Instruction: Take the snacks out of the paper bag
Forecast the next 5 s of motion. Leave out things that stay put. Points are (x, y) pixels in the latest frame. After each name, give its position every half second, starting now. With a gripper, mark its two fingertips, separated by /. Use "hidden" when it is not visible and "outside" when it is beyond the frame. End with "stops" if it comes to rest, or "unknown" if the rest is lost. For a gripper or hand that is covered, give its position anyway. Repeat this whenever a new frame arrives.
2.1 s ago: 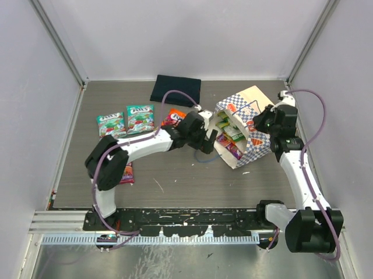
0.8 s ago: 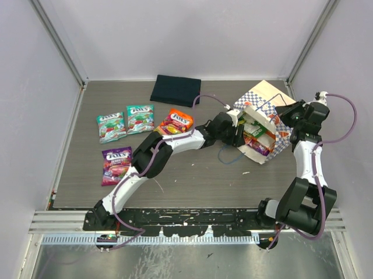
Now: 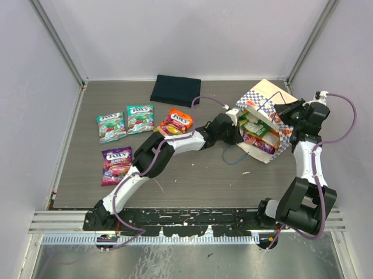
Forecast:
purple Fox's candy packet: (258, 142) (244, 145) (219, 158) (202, 170) (202, 170) (201, 170) (199, 170) (193, 169) (185, 165) (182, 163) (178, 164)
orange and white snack packet: (266, 138) (262, 144) (259, 145) (259, 145) (259, 145) (259, 145) (259, 145) (259, 145) hidden hidden (259, 145)
robot's left gripper: (243, 140)/(243, 141) (232, 145)/(232, 145) (200, 155)/(200, 156) (160, 169)/(177, 175) (178, 159)/(189, 166) (188, 164)/(197, 170) (186, 168)/(191, 170) (169, 175)/(175, 175) (158, 169)/(175, 171) (171, 165)/(174, 167) (173, 167)/(173, 167)
robot's right gripper: (276, 106)/(276, 106) (276, 106)/(276, 106) (273, 98)/(281, 110) (283, 82)/(296, 96) (220, 121)/(237, 123) (207, 153)/(225, 155) (210, 165)/(221, 168) (200, 168)/(211, 169) (182, 155)/(195, 151) (193, 141)/(194, 141) (186, 157)/(186, 157)

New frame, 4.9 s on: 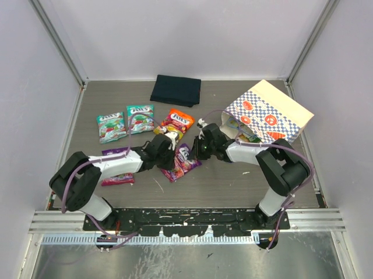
purple Fox's candy packet: (181, 163) (163, 170) (156, 171) (156, 171) (157, 167) (153, 164) (151, 163) (147, 164) stops
robot's left gripper: (173, 166)/(174, 166) (162, 177)/(162, 177) (146, 173)/(161, 172) (146, 174)/(166, 178) (150, 169)/(170, 173) (147, 168)/(167, 168) (143, 169)/(163, 167) (139, 168)/(159, 167) (159, 137)/(179, 143) (171, 124)/(186, 133) (171, 125)/(187, 131)
robot's right gripper: (188, 158)/(188, 158) (165, 159)/(166, 159) (165, 149)/(172, 148) (177, 160)/(187, 158) (170, 164)/(177, 164) (161, 159)/(166, 159) (156, 158)/(162, 158) (152, 155)/(162, 154) (190, 105)/(203, 108) (219, 103)/(234, 107) (218, 109)/(232, 113)

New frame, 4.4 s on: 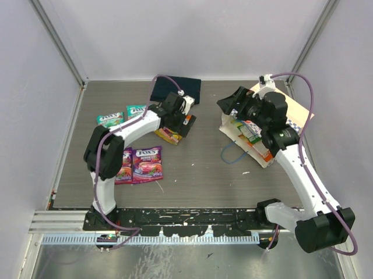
orange Fox's candy packet: (174, 126) (174, 125) (173, 124) (172, 124) (168, 124) stops
robot's left gripper: (171, 125)/(187, 134) (172, 125)/(186, 132) (169, 124)/(187, 123) (166, 123)/(183, 118) (160, 118)/(179, 117) (174, 126)/(181, 128) (177, 125)/(183, 126) (170, 121)/(184, 123) (149, 119)/(154, 118) (144, 129)/(145, 129) (146, 134)/(146, 134)
robot's right gripper: (218, 102)/(233, 106) (218, 109)/(233, 112) (217, 111)/(231, 114) (217, 112)/(231, 115) (217, 112)/(231, 116) (217, 113)/(231, 116) (217, 114)/(231, 117) (217, 114)/(231, 117) (221, 116)/(237, 118) stops

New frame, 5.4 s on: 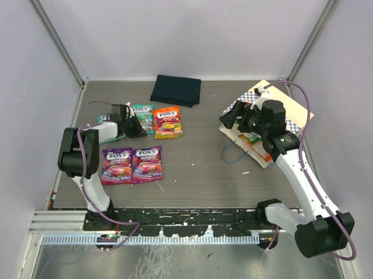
green Fox's candy packet: (252, 131) (252, 131) (252, 131) (252, 131) (248, 130) (249, 130) (248, 129) (248, 129) (243, 131) (237, 145) (224, 146)
orange and white snack packet: (259, 145) (259, 145) (259, 145) (259, 145) (255, 146) (255, 146) (255, 145) (255, 145) (251, 147) stops
robot's left gripper: (145, 134)/(146, 134) (135, 120)/(152, 115) (191, 113)/(205, 123) (207, 131)/(223, 138) (225, 143)/(240, 141) (238, 133)/(250, 128) (235, 138)/(246, 134) (240, 135)/(248, 132) (238, 135)/(239, 135) (234, 142)/(234, 143) (220, 161)/(221, 162)
robot's right gripper: (221, 118)/(238, 120) (227, 120)/(245, 122) (236, 120)/(256, 123) (227, 127)/(240, 128) (241, 110)/(241, 110) (243, 108)/(243, 108) (245, 107)/(245, 107) (244, 106)/(244, 106) (244, 105)/(244, 105) (246, 104)/(246, 104) (248, 103)/(248, 103)

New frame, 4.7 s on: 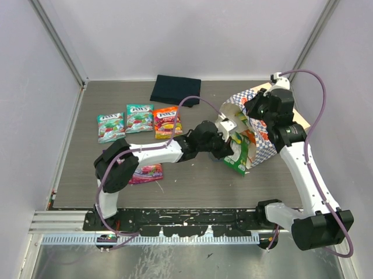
green Fox's candy packet: (236, 153) (216, 141) (195, 129) (179, 119) (182, 123) (182, 126) (180, 131) (180, 135) (182, 160) (181, 170) (179, 165)
robot's left gripper: (232, 152)/(233, 152) (213, 154)/(213, 155) (194, 128)/(195, 128) (171, 116)/(171, 115) (172, 119)/(172, 118) (173, 122)/(174, 122) (164, 126)/(175, 117) (139, 120)/(159, 118) (130, 124)/(151, 124) (129, 126)/(151, 127) (131, 128)/(153, 131)
robot's right gripper: (247, 103)/(247, 103) (248, 103)/(248, 103) (239, 104)/(258, 107) (192, 146)/(205, 130) (186, 151)/(194, 133) (184, 140)/(190, 127) (187, 131)/(187, 131) (189, 124)/(189, 124) (190, 159)/(190, 159) (184, 162)/(184, 162) (176, 151)/(185, 138)

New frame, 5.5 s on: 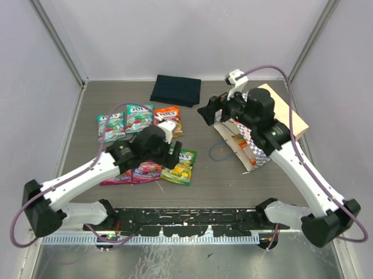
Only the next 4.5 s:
robot's left gripper: (161, 151)/(178, 159) (178, 162)/(184, 165) (181, 161)/(187, 162) (178, 157)/(183, 157) (174, 145)/(194, 148) (192, 138)/(210, 144) (223, 135)/(239, 135) (233, 129)/(245, 125) (233, 129)/(246, 125) (241, 128)/(255, 125)
robot's right gripper: (199, 109)/(217, 99) (211, 110)/(231, 104) (215, 109)/(236, 103) (218, 110)/(239, 105) (213, 122)/(230, 118) (216, 125)/(216, 125) (230, 107)/(230, 107) (236, 105)/(236, 105) (232, 108)/(232, 108) (224, 111)/(224, 111)

